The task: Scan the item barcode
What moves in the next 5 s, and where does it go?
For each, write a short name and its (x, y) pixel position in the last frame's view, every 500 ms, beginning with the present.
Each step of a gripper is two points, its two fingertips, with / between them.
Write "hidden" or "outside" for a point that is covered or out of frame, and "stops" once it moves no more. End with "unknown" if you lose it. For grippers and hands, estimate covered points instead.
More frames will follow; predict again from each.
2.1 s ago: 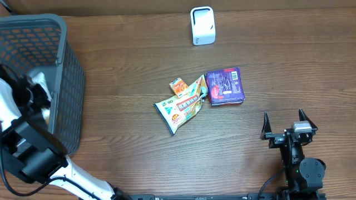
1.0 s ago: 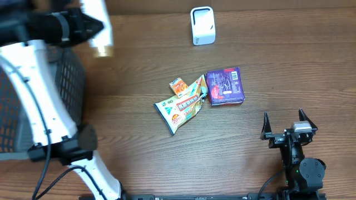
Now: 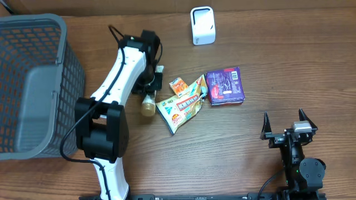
white tube with gold cap: (153, 90) (151, 100) (150, 104) stops
small orange packet: (179, 87) (177, 85) (175, 83) stops
robot's left gripper: (150, 96)/(150, 96) (146, 95)/(156, 94) (130, 57)/(160, 55) (92, 55)/(130, 50) (95, 55)/(133, 50) stops
robot's right gripper: (266, 113)/(298, 110) (266, 113)/(298, 110) (266, 113)/(298, 110) (266, 113)/(298, 110) (256, 116)/(289, 104) (249, 144)/(281, 114) (242, 91)/(266, 76) (233, 86)/(251, 91) (236, 87)/(251, 91) (235, 90)/(248, 94) (235, 93)/(243, 95)

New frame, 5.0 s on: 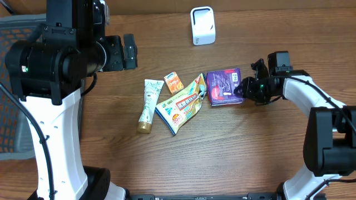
purple and pink pack: (225, 87) (243, 88) (293, 92) (297, 97) (280, 92) (262, 88) (248, 84) (248, 84) (247, 83) (241, 63) (232, 41)
robot's right gripper: (235, 93)/(243, 95) (254, 94)/(254, 94) (305, 89)/(305, 89) (308, 95)/(308, 95) (270, 87)/(270, 87) (231, 86)/(253, 92) (265, 69)/(289, 82) (255, 83)/(269, 92) (253, 86)/(262, 92) (254, 85)/(254, 85) (240, 38)/(240, 38)

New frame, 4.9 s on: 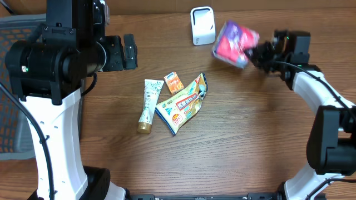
purple and pink pack: (235, 44) (217, 27) (205, 17) (211, 14) (265, 28) (323, 65) (323, 65) (323, 65) (337, 74) (355, 84) hidden
robot's right gripper: (244, 49)/(244, 49) (225, 28)/(225, 28) (214, 35)/(214, 35) (213, 23)/(213, 23) (296, 35)/(296, 35) outside (340, 50)/(340, 51) (292, 46)/(292, 46) (308, 58)/(308, 58) outside outside

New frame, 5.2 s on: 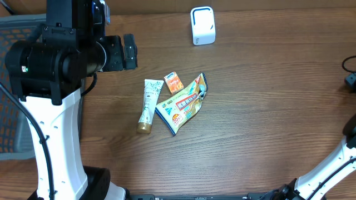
yellow wet wipes packet: (183, 104) (183, 104) (183, 104) (183, 104) (184, 105) (191, 105) (199, 106) (201, 107) stops
robot's left gripper: (95, 56)/(133, 51) (95, 55)/(133, 51) (95, 56)/(133, 51) (95, 55)/(133, 51) (95, 55)/(133, 51) (95, 56)/(133, 51) (95, 56)/(133, 51) (92, 51)/(130, 46) (103, 55)/(139, 50) (183, 81)/(183, 81) (188, 103)/(188, 103)
robot's right gripper: outside outside outside (292, 40)/(294, 45) (212, 74)/(212, 74) (197, 96)/(197, 96) (215, 99)/(215, 99) (212, 88)/(227, 87) (210, 85)/(225, 85) (220, 87)/(220, 87) (215, 103)/(215, 103)

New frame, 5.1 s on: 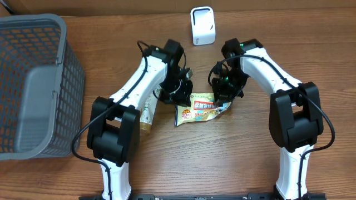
yellow wet wipes packet: (202, 107) (203, 111) (201, 113) (200, 116) (217, 128) (221, 123) (224, 117) (211, 119) (199, 121) (195, 117) (190, 114)
robot's left gripper: (188, 106)/(188, 106) (178, 120)/(178, 120) (174, 105)/(174, 105) (185, 104)/(185, 104) (168, 111)/(168, 111) (201, 105)/(201, 105) (206, 122)/(206, 122) (206, 117)/(206, 117) (202, 121)/(202, 121) (192, 116)/(192, 116) (189, 114)/(189, 114)
robot's right gripper: (215, 105)/(215, 105) (221, 112)/(221, 112) (223, 108)/(223, 108) (204, 127)/(204, 127) (225, 136)/(225, 136) (230, 118)/(230, 118) (236, 110)/(236, 110) (219, 114)/(219, 114) (210, 116)/(210, 116) (217, 115)/(217, 115) (207, 107)/(207, 107)

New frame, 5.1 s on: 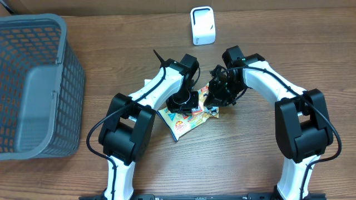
yellow wet wipes packet: (190, 113) (187, 113) (177, 113) (178, 113) (182, 112) (196, 109) (196, 108) (198, 110) (201, 112) (205, 113) (200, 111)
robot's left gripper: (188, 114)/(188, 114) (188, 114)/(188, 114) (175, 107)/(176, 107) (158, 95)/(158, 95) (153, 97)/(153, 97) (187, 112)/(187, 112) (168, 114)/(168, 114) (164, 111)/(164, 111) (164, 111)/(164, 111) (178, 102)/(178, 102) (193, 109)/(193, 109)
robot's right gripper: (205, 105)/(205, 105) (216, 105)/(216, 105) (239, 106)/(239, 106) (199, 89)/(199, 89) (202, 104)/(202, 104) (218, 103)/(218, 103) (227, 109)/(227, 109) (209, 99)/(209, 99) (216, 117)/(216, 117) (216, 113)/(216, 113) (211, 112)/(211, 112)

